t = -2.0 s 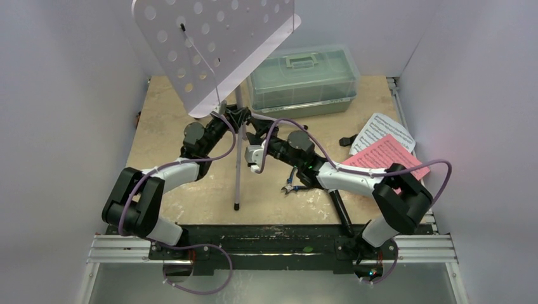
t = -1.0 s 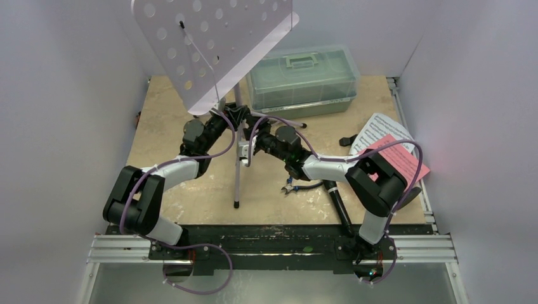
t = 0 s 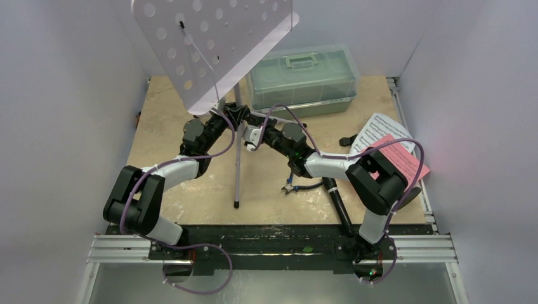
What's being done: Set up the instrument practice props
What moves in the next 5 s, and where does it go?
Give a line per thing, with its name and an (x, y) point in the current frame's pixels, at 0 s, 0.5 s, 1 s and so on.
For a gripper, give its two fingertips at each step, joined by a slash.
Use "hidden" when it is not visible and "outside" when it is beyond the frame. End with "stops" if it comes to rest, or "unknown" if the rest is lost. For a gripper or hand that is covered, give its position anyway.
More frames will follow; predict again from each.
robot's right gripper: (247, 118)/(249, 114) (250, 119)/(252, 119) (250, 113)/(250, 120) (259, 114)/(266, 120) (262, 128)/(272, 108) (256, 134)/(257, 121) (254, 127)/(255, 115) (253, 130)/(254, 116) (251, 132)/(251, 118) (249, 131)/(249, 117) (247, 130)/(247, 117)

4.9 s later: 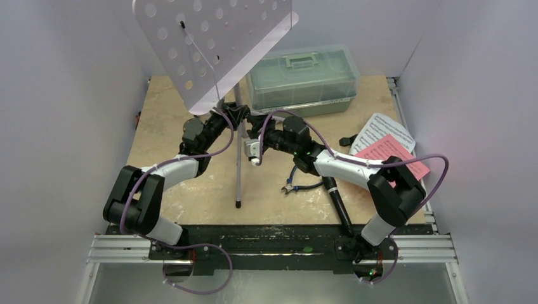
robot's left gripper: (242, 103)/(245, 104) (242, 103)/(245, 104) (241, 102)/(245, 104) (241, 102)/(245, 104) (241, 102)/(245, 104) (242, 103)/(246, 105) (241, 102)/(245, 104) (239, 102)/(247, 105) (224, 107)/(244, 111) (221, 142)/(236, 143) (237, 167)/(248, 166)
robot's right gripper: (247, 130)/(247, 117) (244, 130)/(244, 119) (248, 122)/(248, 110) (248, 119)/(248, 112) (247, 118)/(247, 117) (245, 120)/(246, 120) (248, 112)/(246, 121) (267, 129)/(275, 140) (268, 140)/(288, 137) (261, 125)/(279, 115) (263, 125)/(273, 115)

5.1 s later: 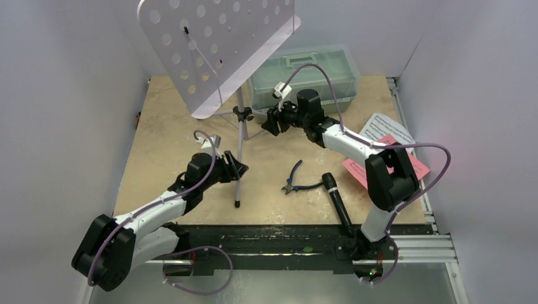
lilac perforated music stand: (220, 61) (219, 61) (217, 61) (215, 61) (214, 61) (212, 61) (207, 61) (200, 62) stops
robot's left gripper: (237, 167)/(247, 166) (240, 163)/(243, 163) (239, 163)/(243, 163) (238, 164)/(242, 164) (238, 164)/(241, 164) (222, 165)/(235, 164) (227, 149)/(237, 149) (217, 150)/(224, 150) (220, 144)/(227, 145) (205, 150)/(224, 147) (199, 153)/(222, 148)
robot's right gripper: (262, 125)/(270, 116) (260, 127)/(264, 119) (260, 130)/(267, 119) (256, 121)/(265, 103) (255, 119)/(257, 112) (259, 117)/(260, 115) (259, 125)/(260, 123) (253, 137)/(254, 136) (256, 138)/(258, 137) (251, 142)/(253, 141) (251, 160)/(265, 148)

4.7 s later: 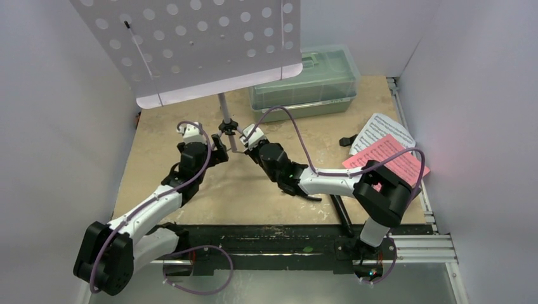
pink sheet music: (385, 165) (385, 165) (385, 165) (386, 166) (388, 168) (379, 163) (348, 156) (304, 167) (270, 189) (262, 196) (260, 203)
robot's left gripper: (201, 151)/(223, 146) (200, 154)/(223, 151) (215, 153)/(235, 163) (212, 153)/(232, 169) (212, 155)/(231, 171) (213, 155)/(232, 171) (213, 155)/(232, 170) (224, 167)/(238, 163) (225, 177)/(239, 167) (230, 183)/(242, 179) (232, 187)/(244, 185)
robot's right gripper: (250, 143)/(253, 141) (253, 165)/(269, 150) (313, 140)/(338, 140) (338, 159)/(358, 158) (349, 162)/(357, 159) (354, 160)/(354, 160) (330, 149)/(330, 149) (285, 171)/(285, 171) (246, 212)/(246, 211) (243, 221)/(243, 221) (242, 221)/(242, 221)

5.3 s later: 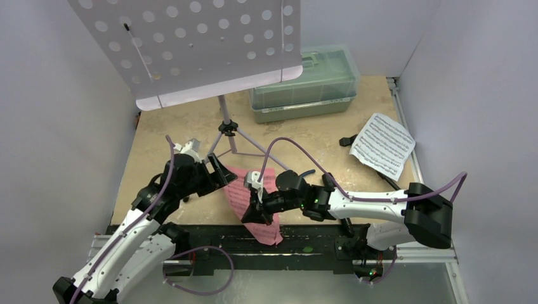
pink sheet music: (255, 202) (253, 202) (250, 202) (232, 181) (225, 163) (224, 168) (220, 171) (218, 174) (224, 164) (243, 135) (228, 88)
robot's left gripper: (219, 184)/(236, 177) (226, 196)/(235, 185) (234, 190)/(235, 189) (226, 174)/(226, 174) (195, 176)/(196, 177) (188, 163)/(189, 164) (183, 154)/(184, 155) (186, 155)/(186, 156) (190, 155)/(191, 156) (162, 148)/(178, 152) (144, 113)/(163, 108)
robot's right gripper: (241, 220)/(241, 220) (241, 220)/(241, 220) (243, 223)/(248, 197) (258, 190)/(271, 167) (261, 190)/(264, 167) (262, 188)/(256, 166) (254, 177)/(249, 160) (253, 167)/(248, 150) (249, 161)/(249, 157) (269, 130)/(269, 130) (255, 86)/(255, 86)

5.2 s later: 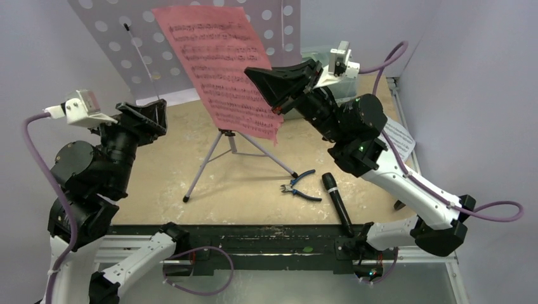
pink sheet music: (222, 71) (204, 54) (194, 44) (188, 40) (188, 35) (187, 33) (188, 34) (189, 32) (179, 34) (167, 37) (153, 39)
robot's left gripper: (143, 105)/(163, 99) (141, 83)/(161, 76) (145, 72)/(159, 68) (149, 66)/(156, 64) (152, 68)/(155, 68) stops
robot's right gripper: (247, 67)/(247, 67) (229, 41)/(229, 41) (218, 24)/(219, 24) (215, 23)/(216, 23) (219, 15)/(219, 15) (215, 14)/(215, 14) (218, 13)/(218, 13) (221, 9)/(221, 9) (218, 5)/(218, 5) (200, 19)/(200, 19) (184, 24)/(184, 24)

